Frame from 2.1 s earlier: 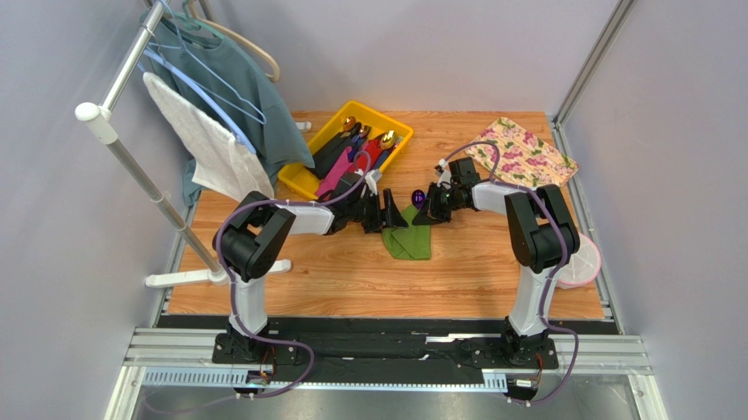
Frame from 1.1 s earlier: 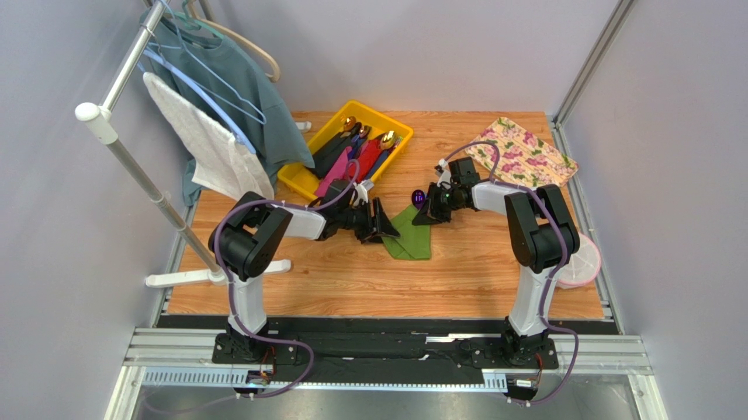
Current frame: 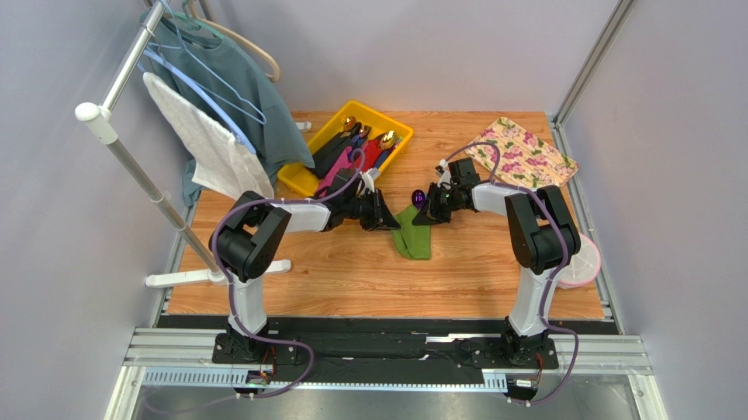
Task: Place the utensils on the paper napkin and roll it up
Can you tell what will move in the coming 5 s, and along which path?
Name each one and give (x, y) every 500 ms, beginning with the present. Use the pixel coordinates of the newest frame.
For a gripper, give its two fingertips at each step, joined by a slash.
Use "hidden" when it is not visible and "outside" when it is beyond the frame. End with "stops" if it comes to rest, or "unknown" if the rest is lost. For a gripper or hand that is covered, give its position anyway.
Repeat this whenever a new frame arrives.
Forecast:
robot's left gripper: (400, 228)/(400, 228) (415, 232)/(415, 232) (410, 236)/(410, 236) (406, 236)/(406, 236) (405, 236)/(405, 236) (397, 231)/(397, 231) (399, 230)/(399, 230) (412, 232)/(412, 232) (416, 238)/(416, 238) stops
robot's right gripper: (414, 223)/(414, 223) (414, 224)/(414, 224) (416, 226)/(416, 226) (420, 230)/(422, 231) (424, 233)/(425, 233) (415, 225)/(415, 225) (414, 225)/(414, 225) (412, 224)/(412, 224) (412, 224)/(412, 224) (414, 223)/(414, 223) (429, 216)/(429, 216)

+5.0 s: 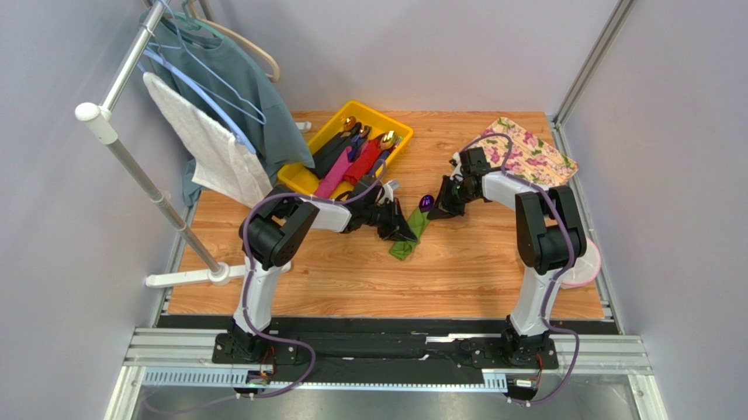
robot's left gripper: (416, 240)/(416, 240) (416, 240)/(416, 240) (420, 242)/(420, 242) (422, 245)/(422, 245) (422, 246)/(431, 242) (423, 246)/(432, 241) (423, 245)/(432, 241) (419, 237)/(421, 236) (413, 254)/(413, 254) stops
robot's right gripper: (428, 217)/(429, 217) (424, 219)/(424, 219) (422, 219)/(422, 219) (422, 219)/(422, 219) (428, 217)/(431, 219) (418, 217)/(420, 218) (419, 230)/(419, 230) (420, 230)/(420, 230) (418, 225)/(418, 225) (411, 212)/(413, 214) (405, 229)/(406, 229)

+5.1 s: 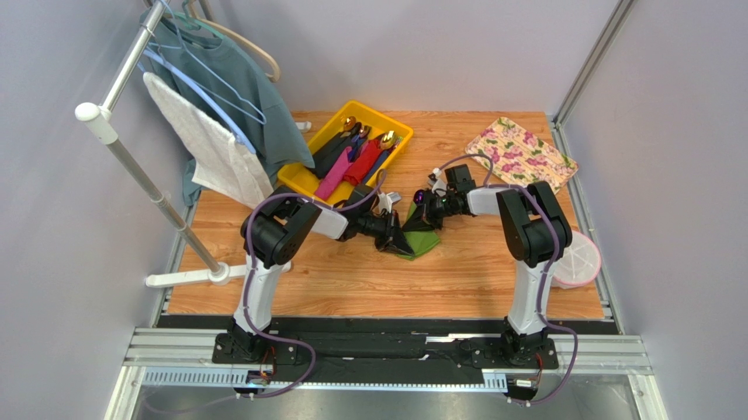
green paper napkin: (417, 236) (417, 236) (417, 236) (417, 236) (417, 235) (417, 234) (416, 233) (418, 226) (423, 204) (412, 192) (402, 206)
shiny purple spoon: (413, 223) (413, 223) (413, 223) (413, 223) (412, 223) (411, 221) (411, 219) (412, 212) (412, 192) (401, 176) (387, 191)
robot's left gripper: (414, 254)/(414, 254) (414, 254)/(414, 254) (414, 254)/(414, 254) (414, 254)/(414, 254) (414, 254)/(414, 254) (414, 253)/(414, 253) (407, 235)/(419, 231) (373, 201)/(393, 204) (354, 188)/(373, 199) (360, 191)/(371, 211) (376, 182)/(381, 203)
robot's right gripper: (404, 228)/(405, 228) (406, 211)/(406, 212) (409, 198)/(418, 203) (419, 217)/(432, 222) (416, 215)/(425, 218) (417, 217)/(417, 217) (418, 213)/(418, 213) (416, 204)/(416, 204) (413, 189)/(413, 189) (402, 173)/(402, 173) (389, 188)/(389, 188)

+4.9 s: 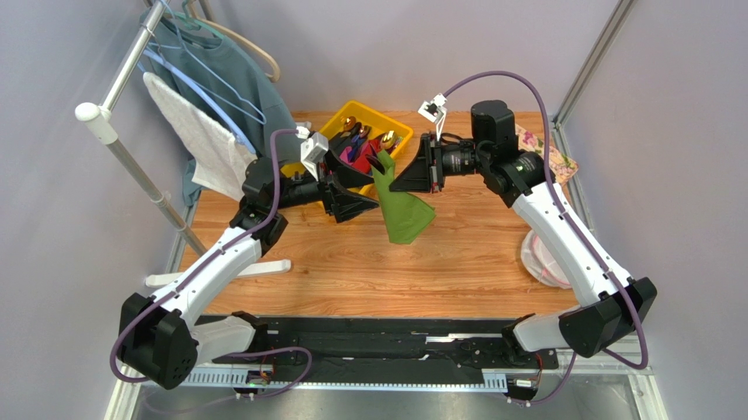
green paper napkin: (402, 205) (401, 212) (401, 214) (399, 217) (392, 210) (393, 210) (388, 210) (387, 211) (386, 214) (389, 201) (389, 191)
shiny purple spoon: (388, 190) (383, 196) (383, 198) (383, 202) (375, 193) (375, 192) (375, 195) (384, 197) (387, 199) (377, 185) (372, 175)
robot's left gripper: (374, 181)/(379, 203) (386, 188)/(388, 209) (390, 199)/(390, 201) (387, 199)/(387, 199) (381, 189)/(381, 189) (380, 189)/(380, 189) (380, 191)/(380, 191) (391, 195)/(391, 195) (395, 199)/(395, 199) (384, 182)/(384, 182) (377, 171)/(377, 171)
robot's right gripper: (390, 186)/(390, 186) (386, 195)/(386, 195) (385, 195)/(385, 195) (389, 194)/(396, 181) (413, 216)/(421, 201) (419, 216)/(422, 211) (414, 211)/(414, 211) (390, 215)/(390, 215) (379, 226)/(379, 226) (404, 213)/(413, 206) (417, 221)/(425, 212)

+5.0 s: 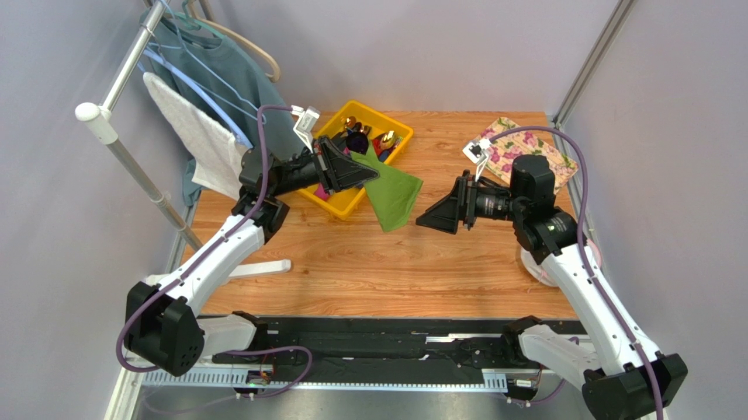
green paper napkin: (389, 190) (389, 182) (390, 181) (389, 180) (387, 179) (386, 178) (385, 178) (382, 177) (383, 178) (390, 181) (390, 184)
robot's right gripper: (416, 220)/(424, 212) (395, 218)/(401, 208) (394, 214)/(394, 214) (396, 221)/(398, 214) (399, 209)/(402, 204) (400, 206)/(401, 204) (406, 199)/(409, 195) (404, 192)/(404, 192) (392, 200)/(392, 200) (426, 168)/(435, 160) (398, 190)/(410, 178)

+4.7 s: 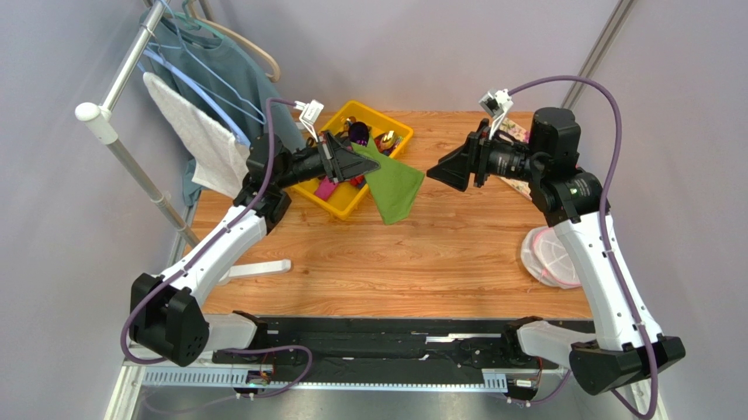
shiny purple spoon: (373, 166) (376, 169) (381, 171) (382, 173) (382, 174) (387, 164) (392, 154) (390, 156) (389, 158) stops
robot's left gripper: (378, 163)/(378, 163) (381, 168)/(381, 168) (385, 168)/(385, 168) (387, 168)/(387, 168) (387, 169)/(387, 169) (384, 171)/(387, 174) (393, 174)/(393, 175) (398, 173)/(399, 173) (400, 172)/(400, 172) (395, 168)/(395, 168) (394, 167)/(394, 167)
robot's right gripper: (427, 172)/(437, 162) (390, 192)/(403, 180) (381, 202)/(396, 189) (379, 205)/(384, 200) (380, 206)/(380, 205) (384, 195)/(384, 195) (383, 189)/(383, 189) (381, 192)/(381, 192) (381, 192)/(381, 192) (382, 212)/(384, 210) (384, 223)/(390, 219)

